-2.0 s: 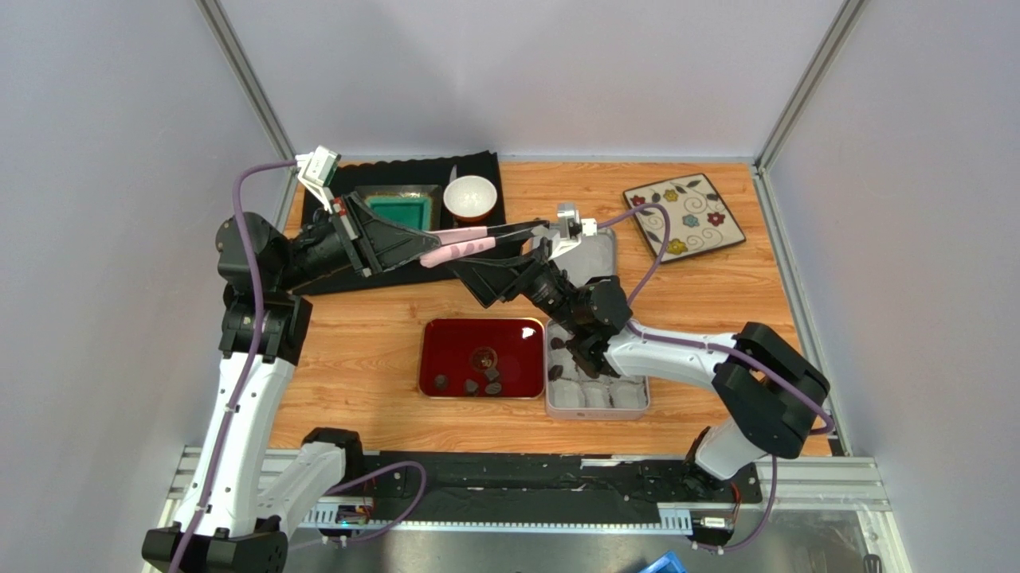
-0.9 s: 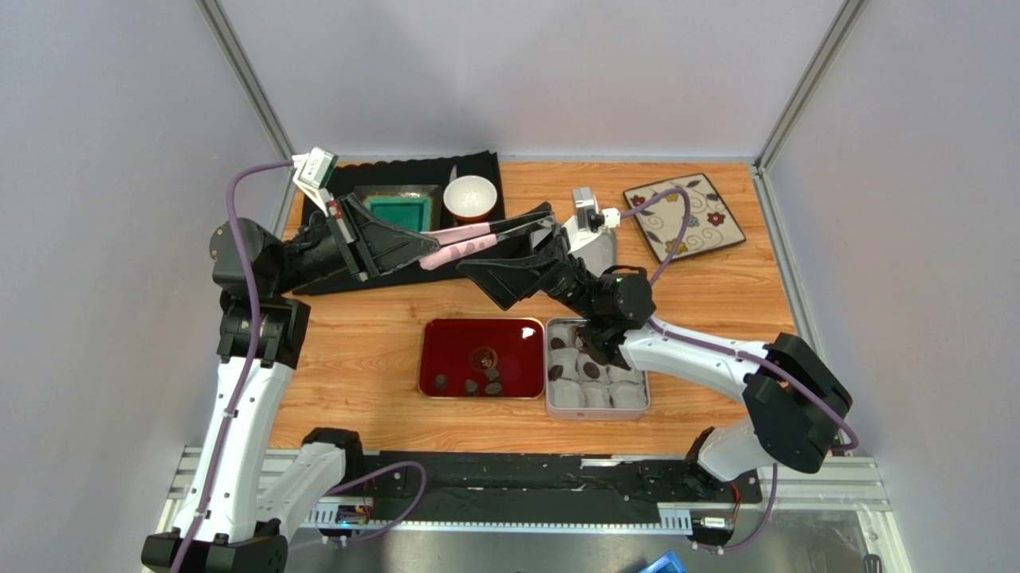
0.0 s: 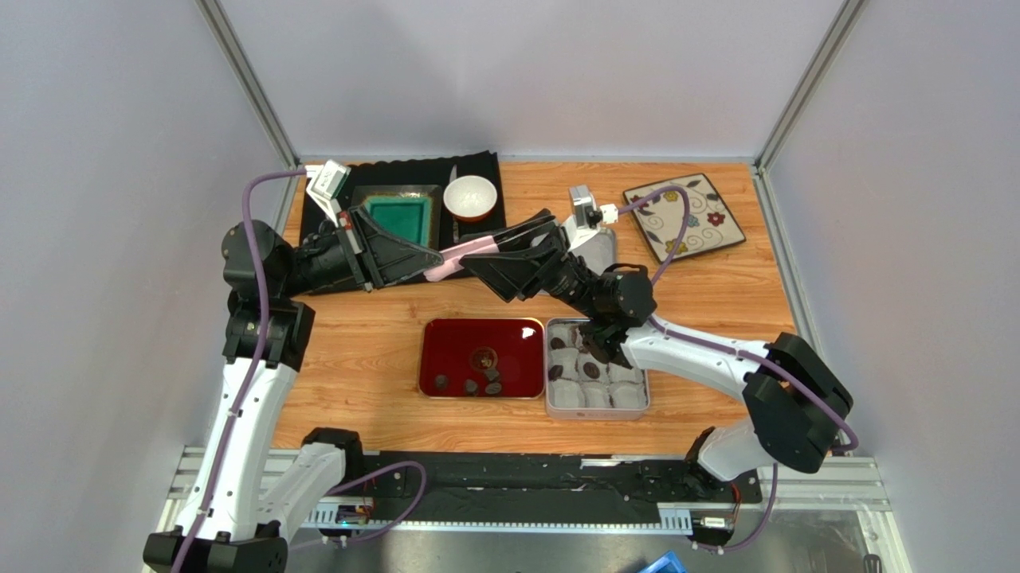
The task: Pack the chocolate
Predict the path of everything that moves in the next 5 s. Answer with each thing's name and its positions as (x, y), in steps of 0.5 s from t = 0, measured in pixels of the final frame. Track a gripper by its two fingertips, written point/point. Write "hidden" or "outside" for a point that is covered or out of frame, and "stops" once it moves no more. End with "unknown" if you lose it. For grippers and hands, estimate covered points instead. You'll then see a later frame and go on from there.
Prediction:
pink-tipped tongs: (486, 245) (486, 255) (490, 257) (492, 264) (489, 277) (517, 331) (557, 472) (494, 533) (494, 533) (494, 533) (485, 526)
robot's left gripper: (441, 254)/(441, 254) (442, 255)/(442, 255) (441, 258)/(441, 258) (441, 263)/(441, 263) (441, 262)/(441, 262) (439, 264)/(439, 264) (434, 251)/(434, 251) (440, 307)/(441, 309) (433, 328)/(435, 331) (433, 323)/(436, 326) (434, 317)/(436, 321)
robot's right gripper: (461, 256)/(461, 238) (467, 272)/(468, 252) (466, 270)/(468, 250) (471, 270)/(476, 244) (473, 300)/(477, 271) (484, 316)/(487, 284) (503, 309)/(505, 297) (493, 392)/(500, 376) (518, 490)/(520, 467) (501, 501)/(499, 483) (500, 508)/(498, 493)

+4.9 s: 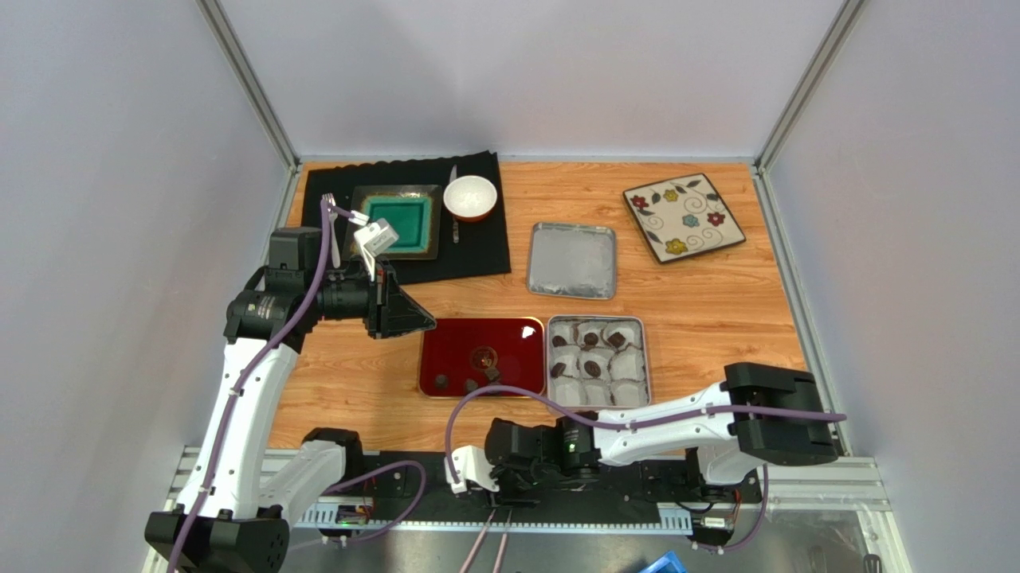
pink-tipped tongs: (494, 533) (469, 496) (483, 432) (478, 368) (467, 362) (465, 360) (474, 330) (481, 294) (482, 292) (481, 295) (482, 301)
robot's left gripper: (433, 317)/(436, 321) (434, 315)/(437, 319) (437, 306)/(439, 318) (426, 337)/(434, 378) (420, 356)/(423, 384) (424, 374)/(424, 374) (439, 347)/(439, 347) (450, 310)/(450, 310) (447, 315)/(447, 315) (447, 316)/(447, 316) (445, 328)/(445, 328)
robot's right gripper: (502, 509)/(499, 492) (501, 478)/(501, 478) (519, 429)/(519, 429) (511, 375)/(511, 375) (497, 373)/(497, 373) (494, 363)/(494, 363) (506, 314)/(519, 292) (544, 311)/(572, 276) (522, 308)/(530, 277) (499, 320)/(501, 286) (498, 316)/(500, 277)

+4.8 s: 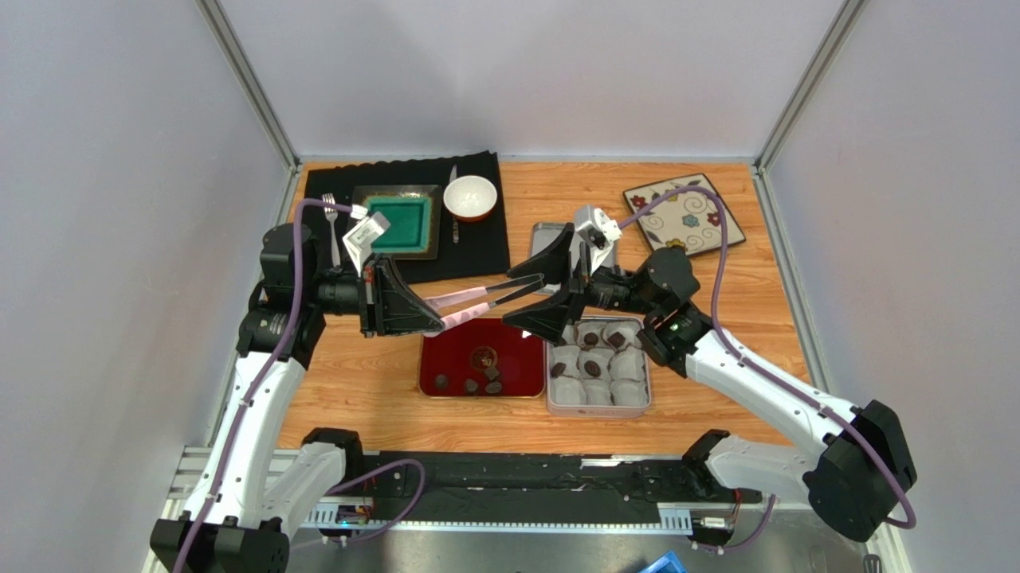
pink-tipped tongs: (481, 299) (482, 304) (483, 307) (485, 308) (486, 306) (501, 309) (516, 328) (518, 348) (518, 358) (514, 362) (516, 346)
robot's left gripper: (444, 323)/(444, 323) (446, 329)/(446, 329) (447, 331)/(447, 331) (447, 330)/(447, 330) (449, 326)/(446, 334) (433, 289)/(428, 312) (414, 298)/(411, 297) (443, 264)/(436, 269) (478, 129)/(465, 160) (465, 49)/(462, 121) outside/(485, 22)
robot's right gripper: (502, 316)/(506, 274) (494, 318)/(493, 294) (489, 312)/(487, 296) (489, 310)/(487, 303) (488, 309)/(487, 302) (509, 307)/(509, 300) (524, 326)/(526, 320) (516, 351)/(518, 344) (524, 360)/(525, 353) (516, 369)/(517, 362) (511, 353)/(514, 347)

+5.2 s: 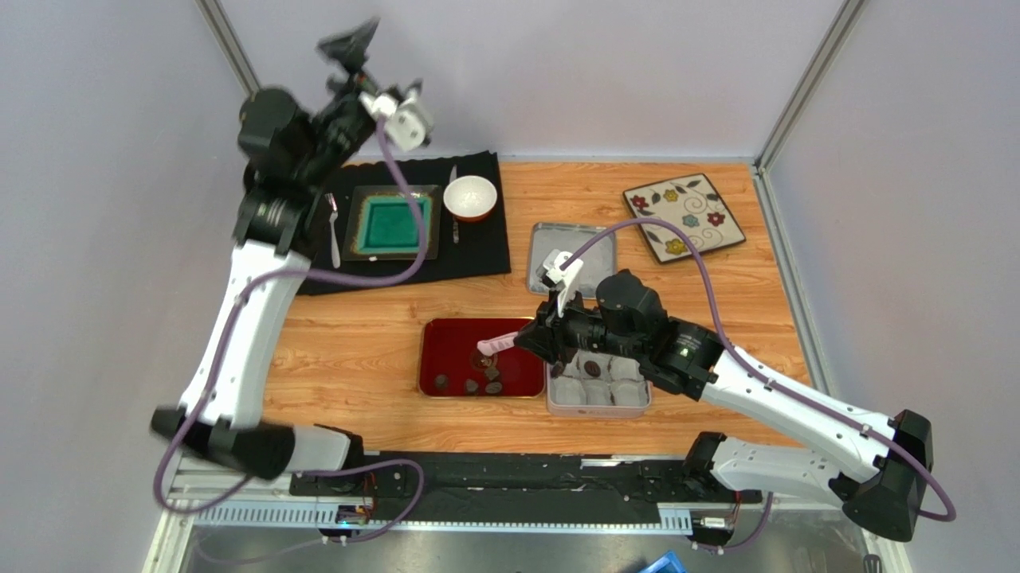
pink-tipped tongs: (518, 337) (515, 348) (514, 353) (507, 357) (502, 359) (502, 361) (509, 360) (525, 353) (609, 341) (650, 353) (650, 364)
dark chocolate piece: (492, 374) (492, 374) (492, 374) (492, 374) (492, 374) (492, 374) (491, 371) (492, 364) hidden (633, 363) (627, 368)
robot's left gripper: (388, 25)/(427, 81) (391, 344)/(422, 369) (378, 345)/(412, 361) (380, 350)/(413, 363) stops
robot's right gripper: (515, 340)/(519, 335) (505, 350)/(510, 344) (503, 354)/(508, 348) (495, 359)/(504, 350) (490, 360)/(501, 349) (490, 361)/(501, 351) (499, 366)/(507, 358) (516, 344)/(524, 337) (603, 331)/(614, 327) (644, 356)/(655, 355) (640, 359)/(651, 358)

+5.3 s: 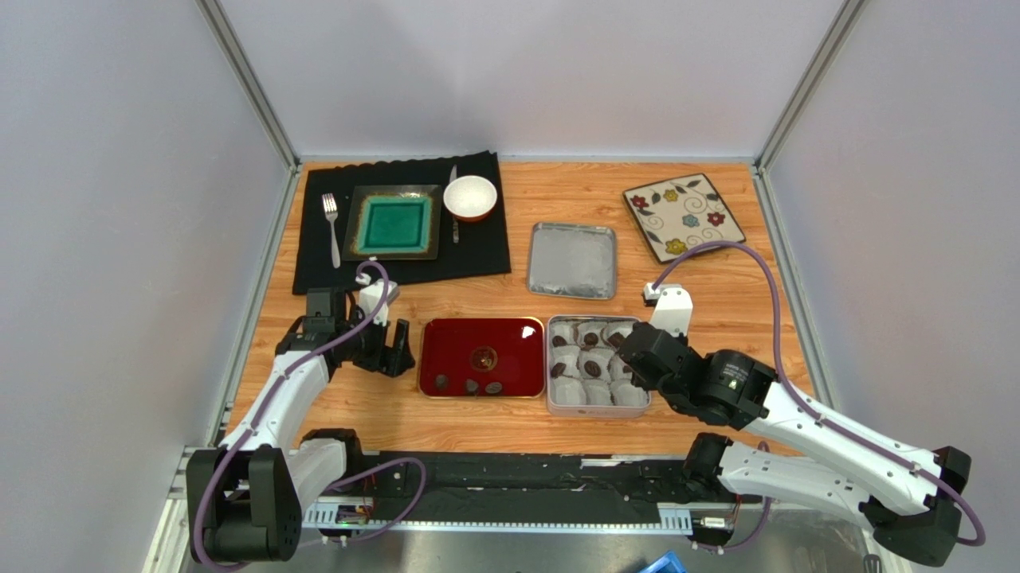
pink-tipped tongs: (645, 366) (639, 362) (616, 345) (526, 356) (465, 366) (450, 376) (454, 371) (451, 372) (503, 352) (542, 340) (519, 358)
robot's right gripper: (636, 360)/(647, 359) (631, 358)/(646, 357) (618, 350)/(629, 348) (518, 360)/(528, 354) (450, 367)/(462, 358) (438, 377)/(450, 367) (440, 370)/(452, 360) (441, 376)/(451, 367) (454, 359)/(463, 353) (545, 343)/(552, 340) (510, 360)/(516, 356)

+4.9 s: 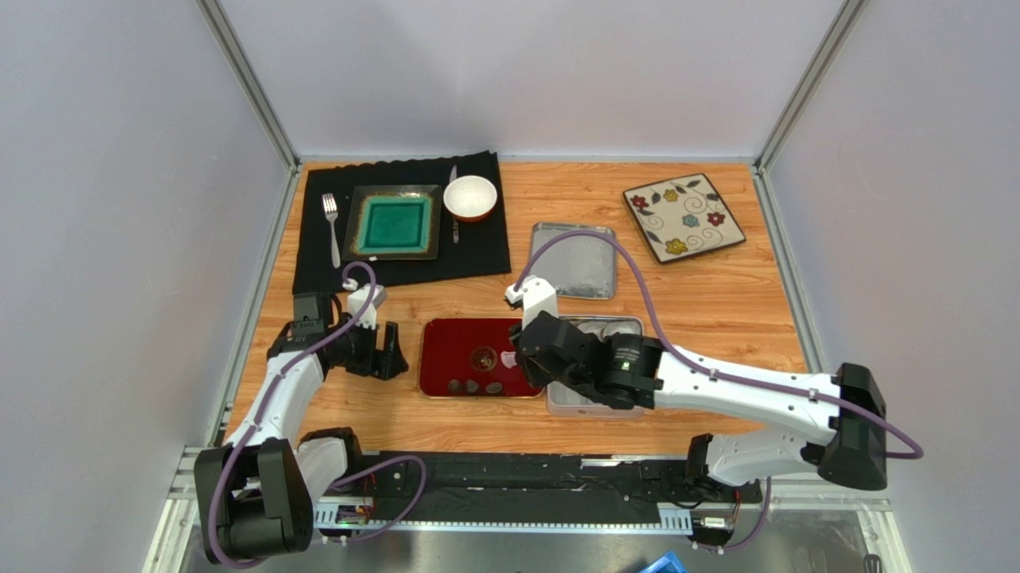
pink-tipped tongs: (531, 357) (482, 361) (471, 369) (466, 372) (468, 371) (469, 371) (469, 372) (469, 374) (500, 357) (540, 339) (596, 371)
dark chocolate piece: (454, 385) (454, 385) (454, 385) (454, 385) (454, 385) (454, 385) (454, 385) (454, 385) (480, 365) (514, 342) (567, 374)
robot's right gripper: (518, 359)/(525, 355) (468, 365)/(474, 361) (456, 374)/(462, 369) (454, 377)/(464, 370) (457, 374)/(468, 366) (458, 374)/(468, 366) (460, 373)/(470, 365) (459, 379)/(469, 371) (464, 369)/(473, 363) (535, 343)/(545, 338) (589, 372)/(599, 369)

